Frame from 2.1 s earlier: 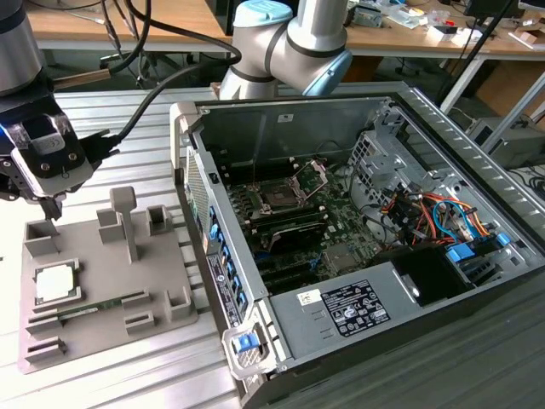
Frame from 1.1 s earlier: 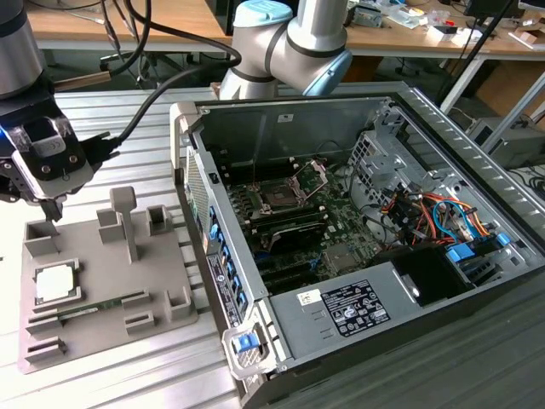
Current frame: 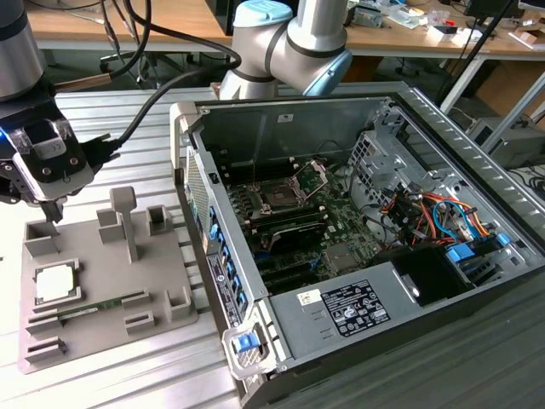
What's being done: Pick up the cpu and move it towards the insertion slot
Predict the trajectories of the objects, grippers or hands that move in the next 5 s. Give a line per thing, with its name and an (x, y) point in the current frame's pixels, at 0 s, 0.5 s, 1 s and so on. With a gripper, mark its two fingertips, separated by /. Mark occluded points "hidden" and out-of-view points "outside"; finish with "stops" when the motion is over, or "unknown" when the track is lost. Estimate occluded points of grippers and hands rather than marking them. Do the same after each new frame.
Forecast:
gripper: (54, 214)/(54, 214) (55, 215)/(54, 215) (55, 216)/(54, 216) (55, 217)/(55, 217) (55, 219)/(55, 219) (55, 221)/(55, 221) (56, 222)/(55, 222) (56, 223)/(55, 223) (56, 225)/(55, 226) stops

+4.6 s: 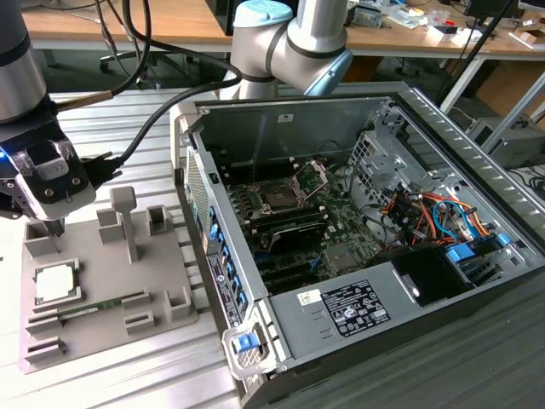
gripper: (56, 227)/(55, 227) (56, 229)/(56, 229) (56, 231)/(56, 231) (55, 233)/(55, 233) (55, 234)/(54, 234) (54, 237)/(54, 237) (54, 239)/(53, 239) (54, 240)/(53, 240) (54, 242)/(53, 242) stops

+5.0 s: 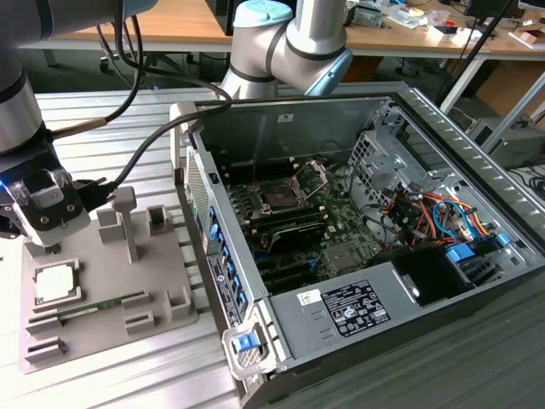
gripper: (53, 245)/(52, 245) (53, 246)/(52, 246) (53, 247)/(52, 247) (53, 248)/(52, 248) (52, 250)/(52, 250) (52, 251)/(51, 251) (52, 253)/(51, 253) (51, 254)/(51, 254) (50, 256)/(49, 256) (49, 257)/(49, 257) (49, 260)/(48, 260)

